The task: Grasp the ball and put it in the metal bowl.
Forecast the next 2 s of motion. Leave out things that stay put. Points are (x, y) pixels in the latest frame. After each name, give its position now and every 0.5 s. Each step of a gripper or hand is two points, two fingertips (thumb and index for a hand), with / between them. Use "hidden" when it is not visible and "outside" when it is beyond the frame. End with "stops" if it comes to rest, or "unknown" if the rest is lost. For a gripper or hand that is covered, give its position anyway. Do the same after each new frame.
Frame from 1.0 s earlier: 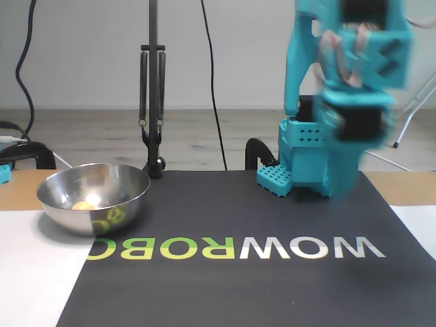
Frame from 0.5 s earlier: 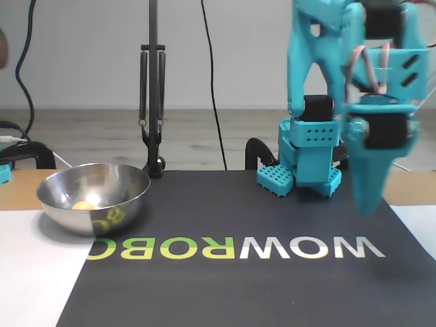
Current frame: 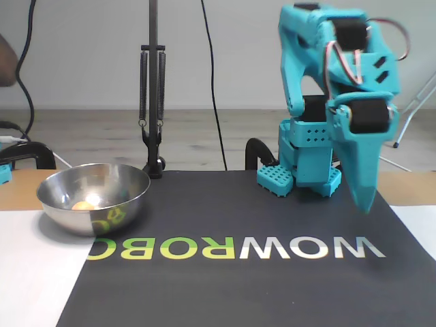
human hand: outside (0, 71)/(3, 75) (0, 81)/(5, 86) outside outside
gripper: (366, 209)/(366, 209) (359, 200)/(359, 200) (359, 192)/(359, 192) (339, 212)/(339, 212) (339, 212)/(339, 212)

